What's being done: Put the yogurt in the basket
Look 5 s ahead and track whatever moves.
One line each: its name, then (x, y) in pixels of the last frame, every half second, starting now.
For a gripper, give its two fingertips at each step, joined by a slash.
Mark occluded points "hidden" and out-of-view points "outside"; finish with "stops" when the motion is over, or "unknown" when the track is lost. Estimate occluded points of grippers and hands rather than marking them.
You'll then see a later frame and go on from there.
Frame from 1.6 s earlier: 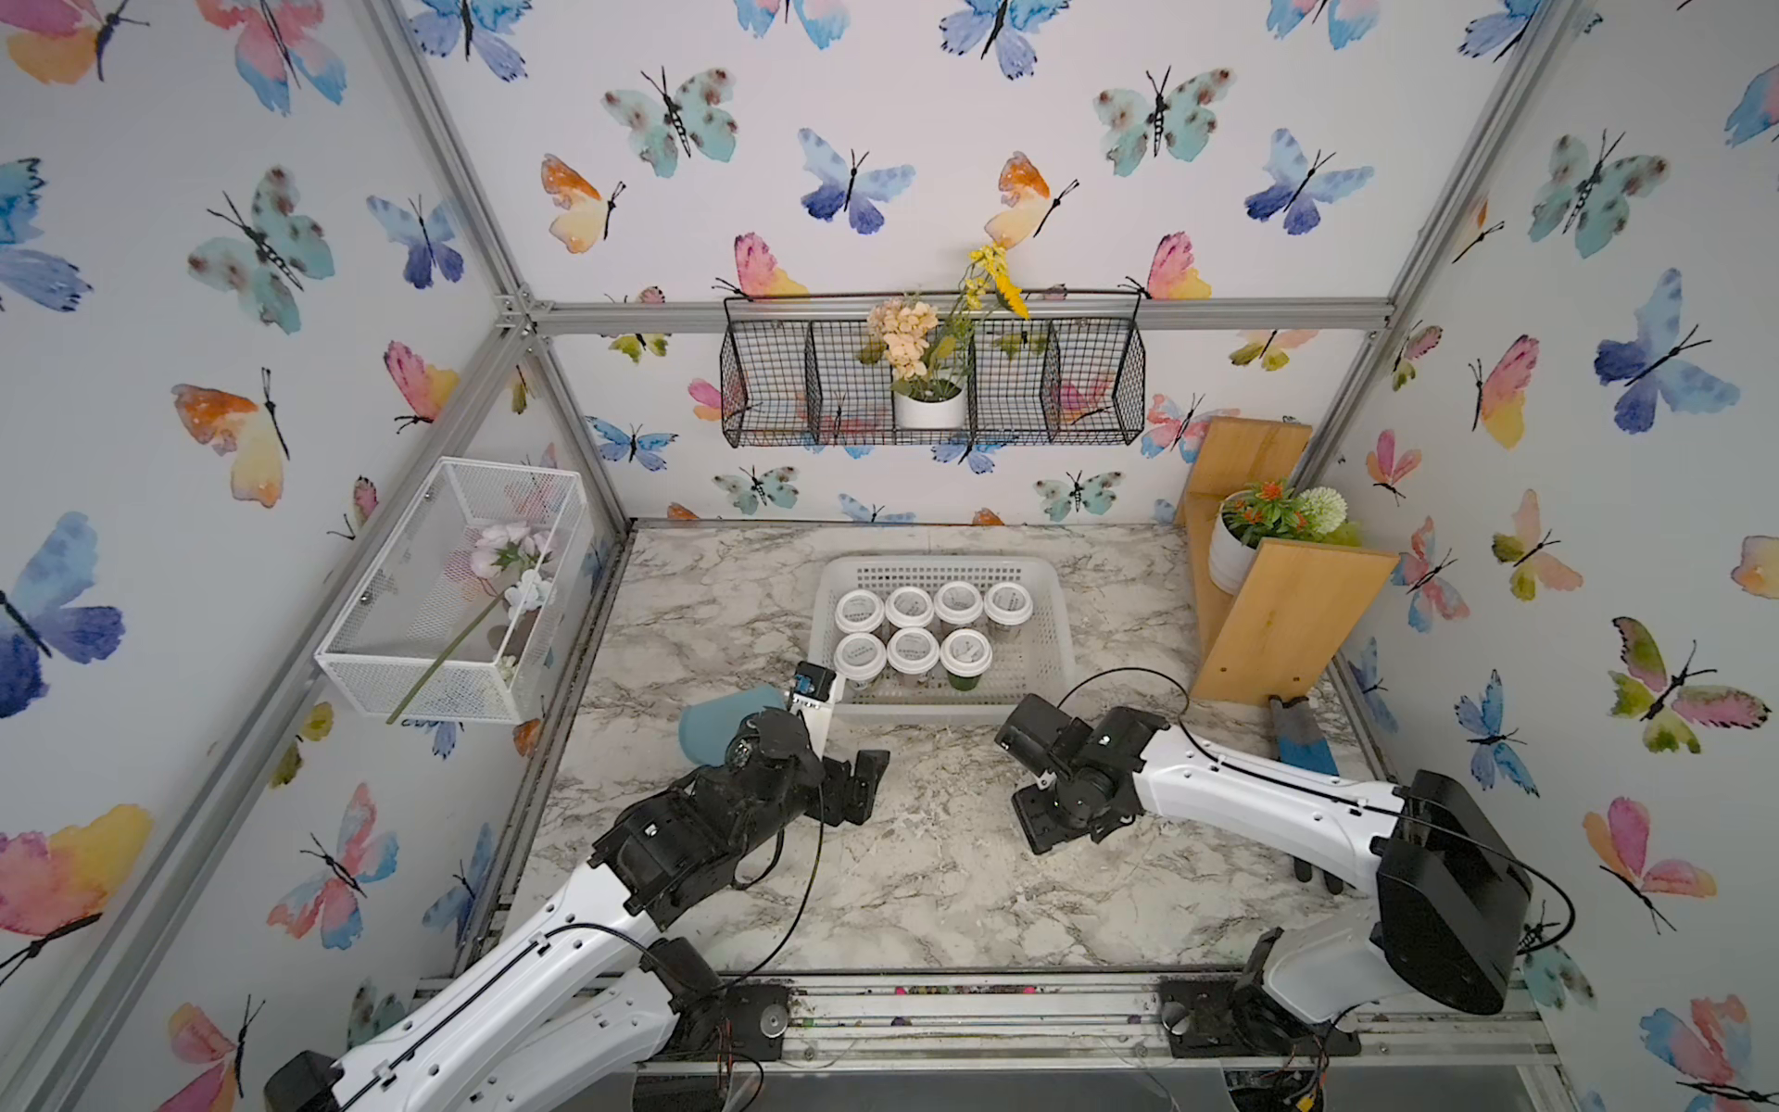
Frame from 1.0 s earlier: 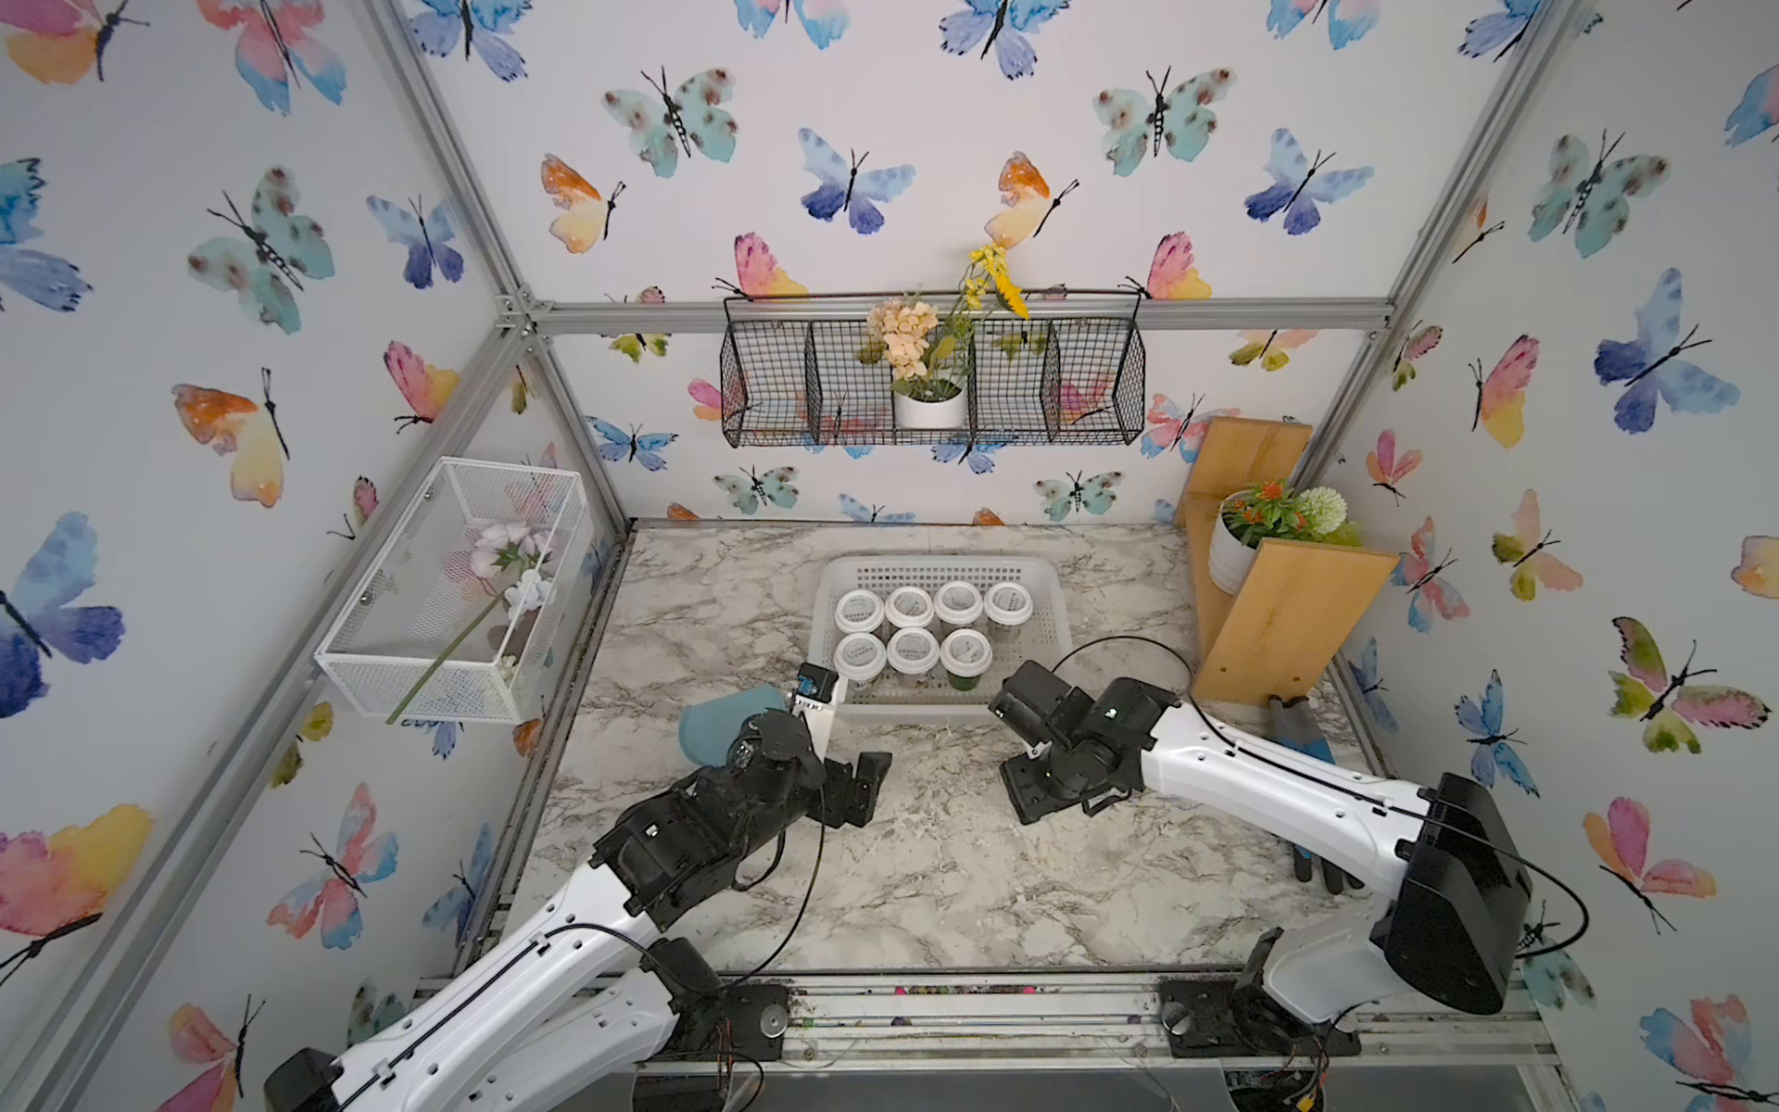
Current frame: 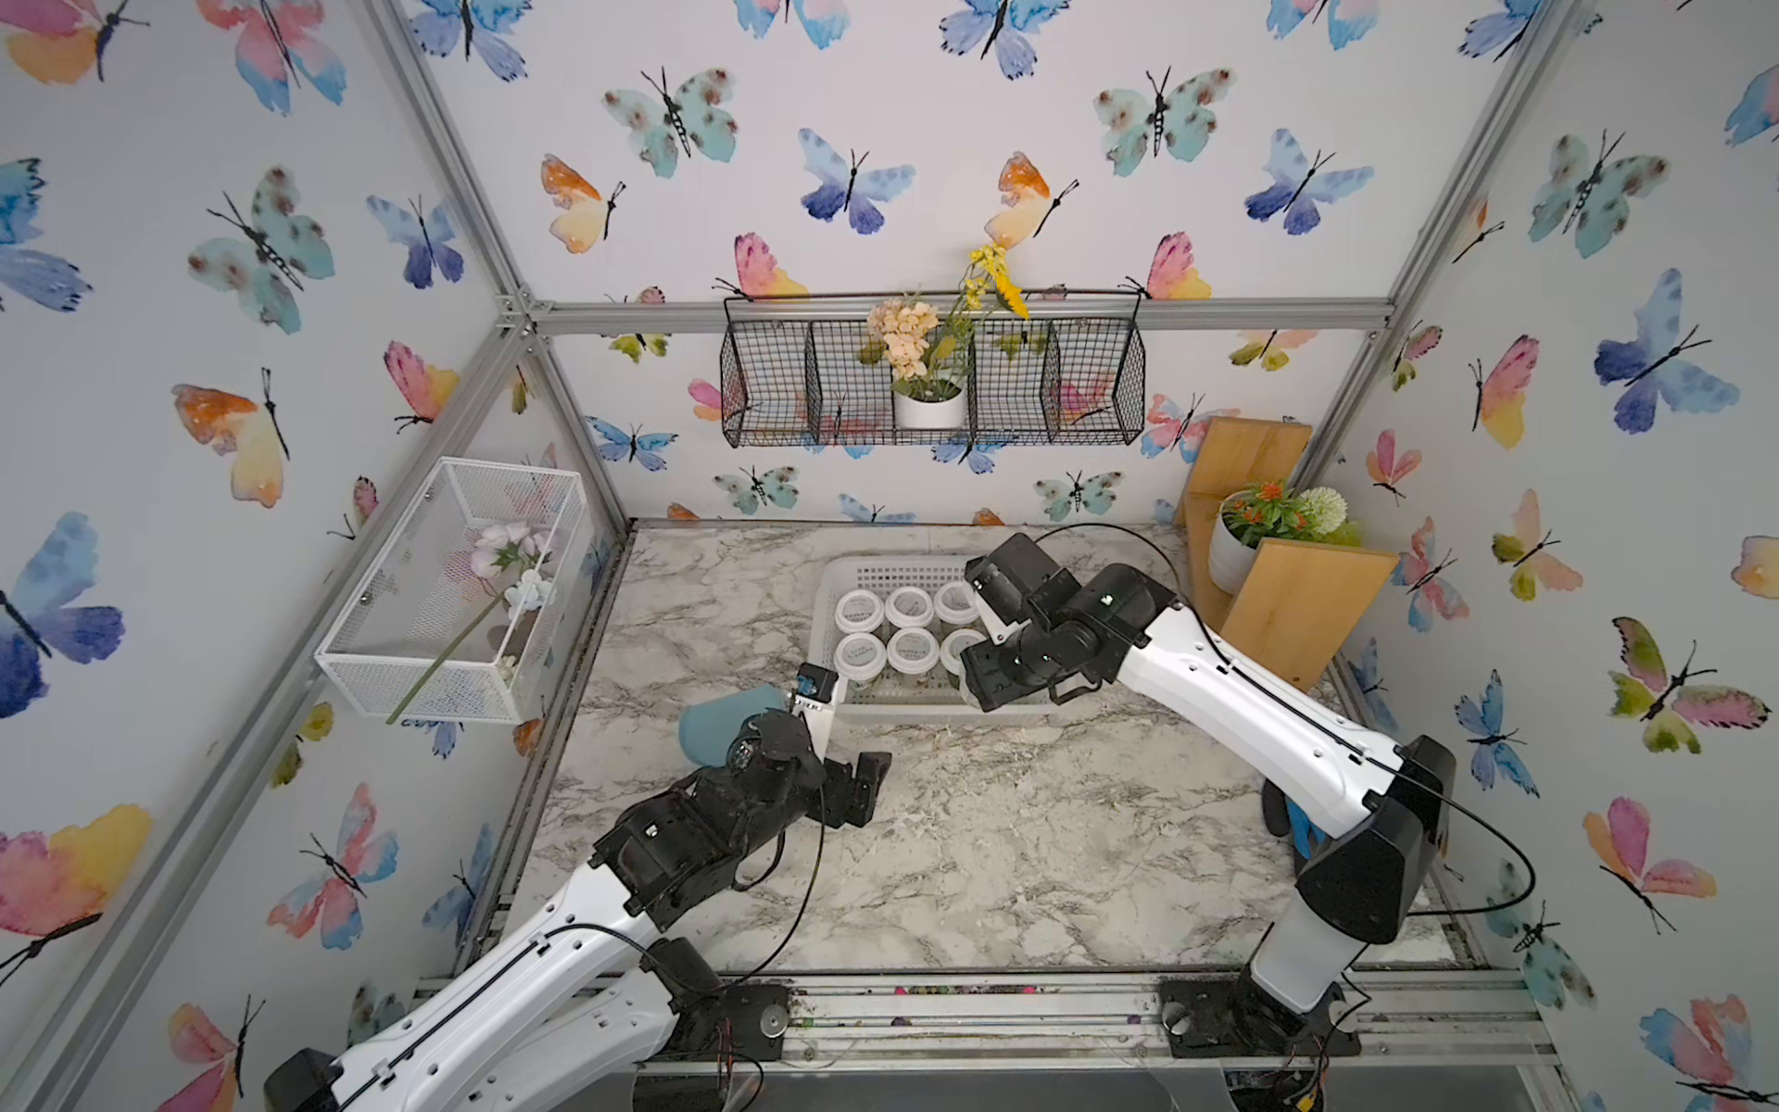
yogurt cup with grayish lid: (984, 687) (994, 674) (1004, 661) stops
right gripper: (987, 709)/(973, 662) (995, 693)/(982, 648) (1003, 677)/(991, 634) (1012, 662)/(1001, 620) (1009, 666)/(998, 625) (1008, 671)/(997, 629) (1005, 676)/(995, 634) (1002, 676)/(994, 634) (1010, 678)/(999, 636) stops

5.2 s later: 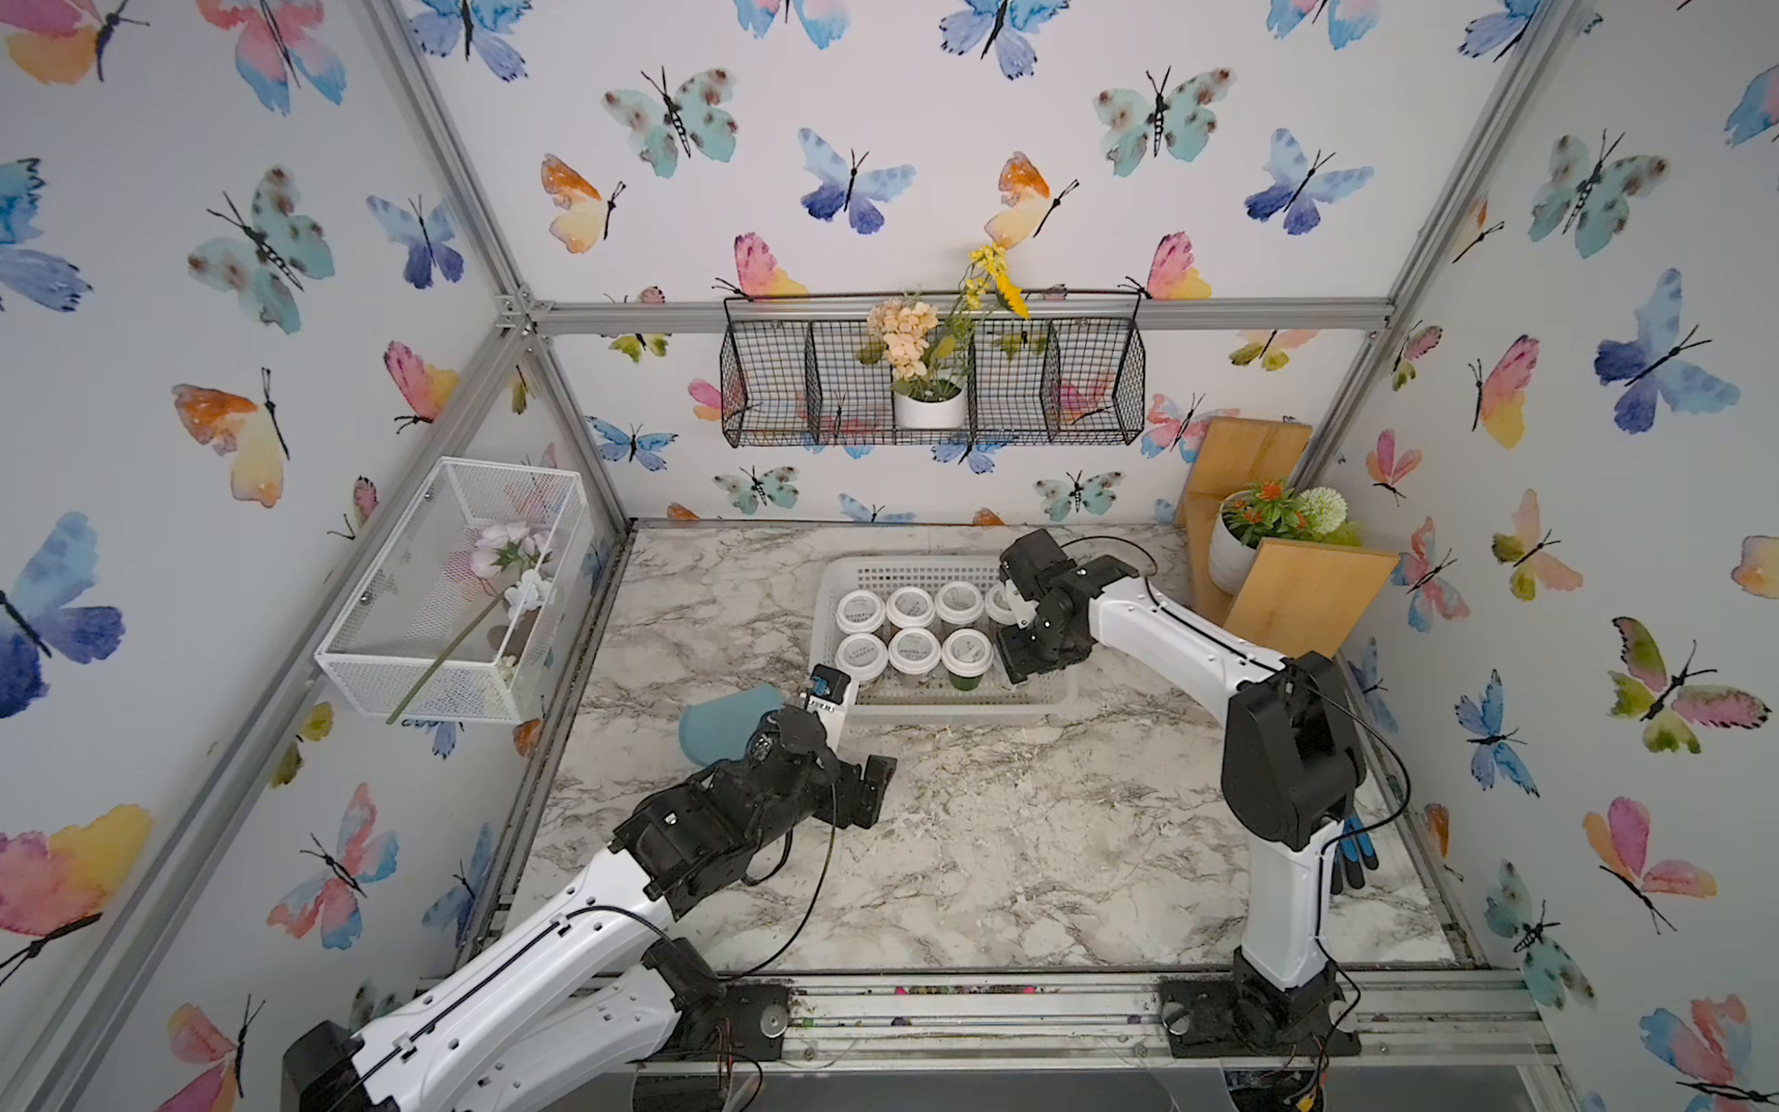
left gripper: (898, 759)/(853, 764) (898, 759)/(853, 764) (898, 759)/(853, 764) (898, 759)/(853, 764) (898, 759)/(853, 764) (887, 755)/(842, 763) (867, 710)/(822, 719) (866, 663)/(823, 670) (852, 656)/(809, 663) (812, 692)/(767, 701) (818, 705)/(773, 712)
right gripper: (1015, 684)/(1004, 639) (1014, 684)/(1003, 640) (1012, 683)/(1001, 641) (1016, 676)/(1002, 634) (1016, 668)/(1002, 627) (1011, 670)/(997, 628) (1022, 673)/(1008, 628) (1019, 658)/(1005, 612) (976, 624)/(963, 581) (919, 624)/(908, 582) (906, 634)/(895, 594)

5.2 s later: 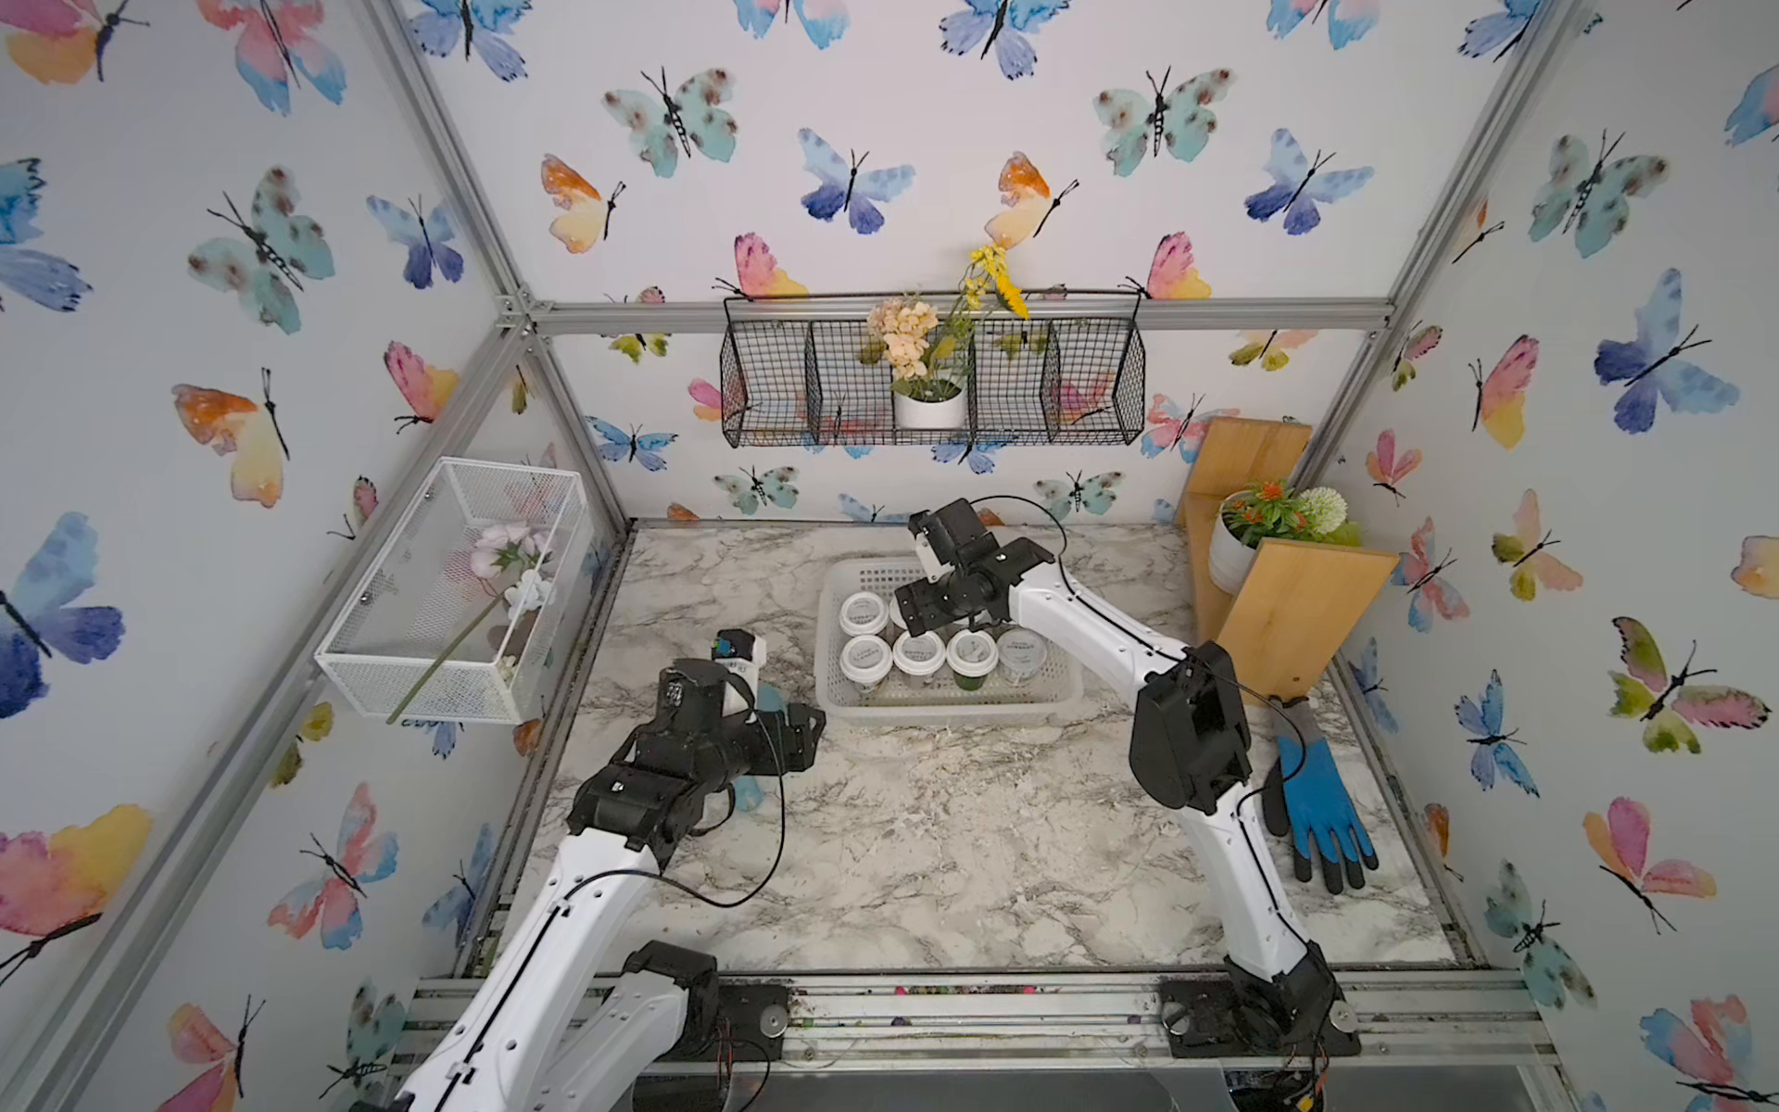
right gripper: (912, 634)/(901, 595) (909, 634)/(898, 595) (909, 634)/(898, 595) (909, 634)/(898, 595) (907, 628)/(896, 587) (906, 621)/(895, 579) (902, 633)/(891, 592) (887, 642)/(876, 600) (903, 623)/(889, 581) (949, 657)/(936, 613) (995, 691)/(983, 645)

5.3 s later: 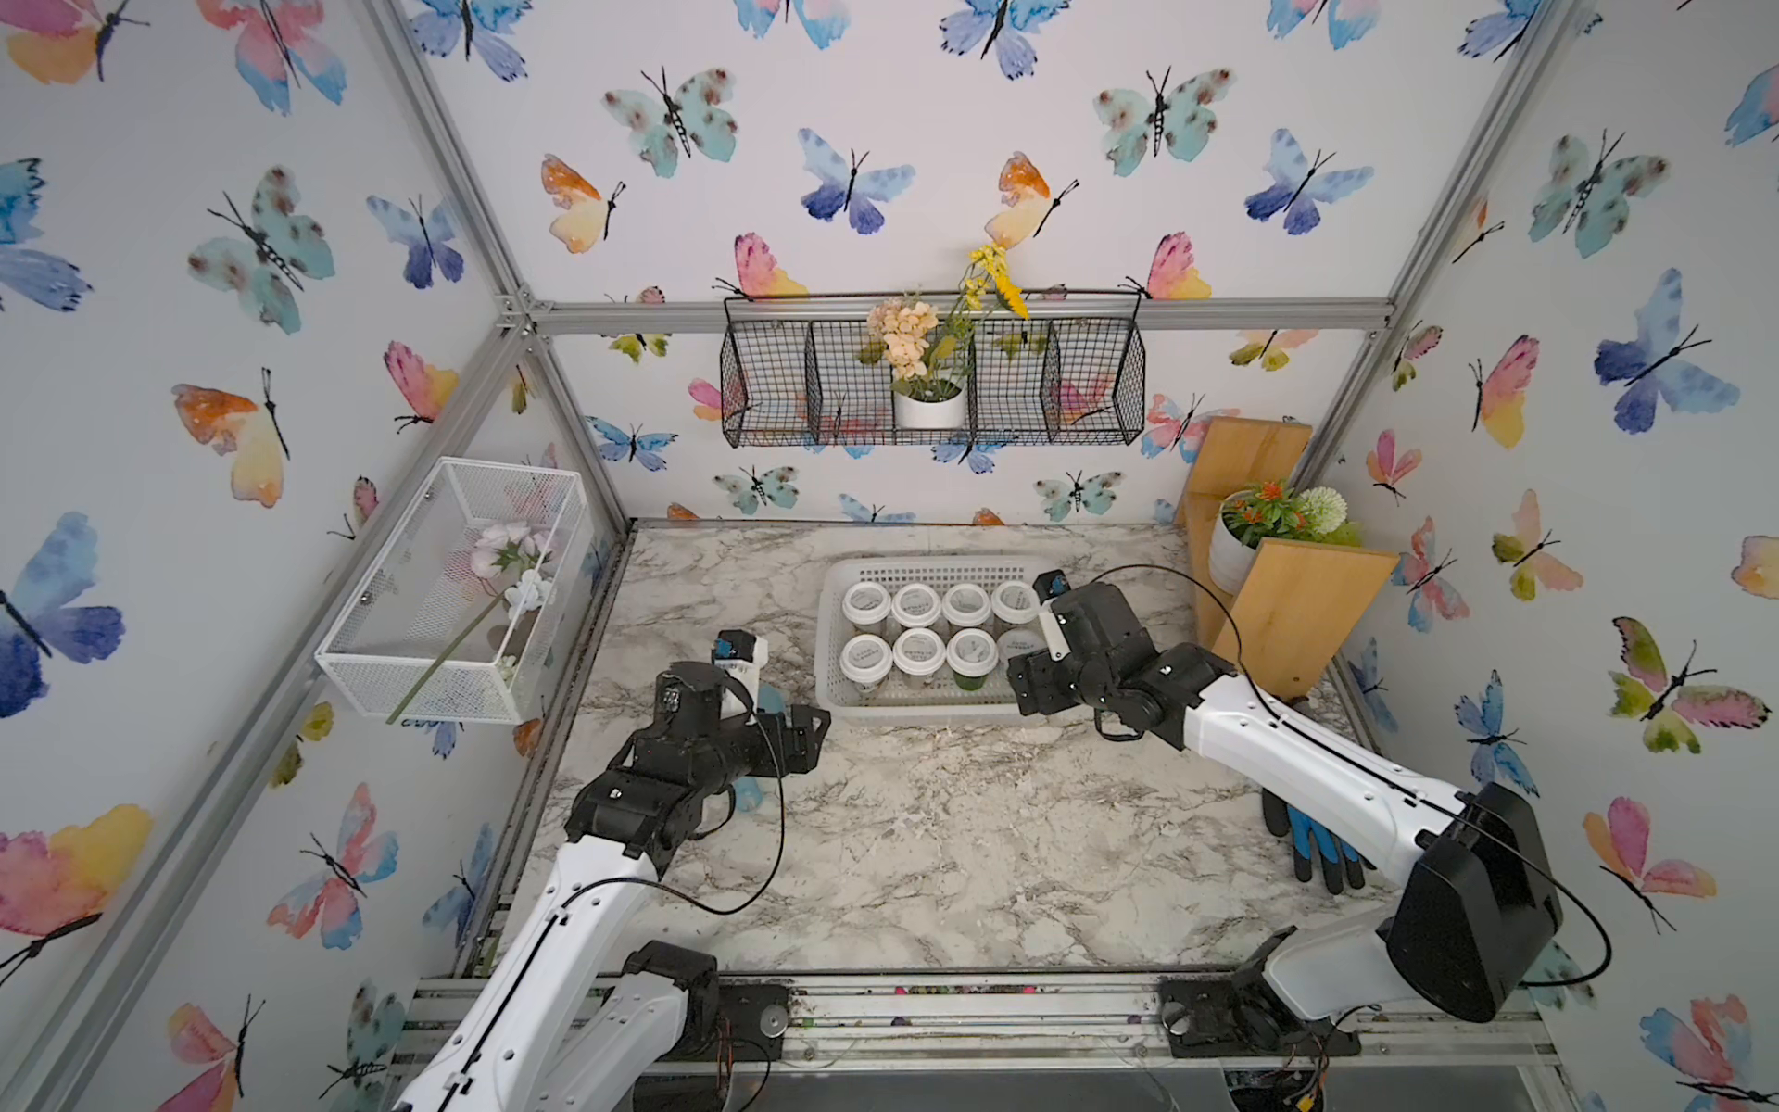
left gripper: (828, 709)/(781, 712) (827, 698)/(780, 702) (826, 681)/(778, 687) (829, 659)/(779, 674) (809, 671)/(761, 689) (783, 683)/(739, 700) stops
right gripper: (1023, 712)/(1012, 664) (1010, 703)/(999, 656) (992, 684)/(981, 637) (1053, 704)/(1040, 657) (1096, 721)/(1086, 673) (1128, 730)/(1125, 679) (1141, 728)/(1146, 674) stops

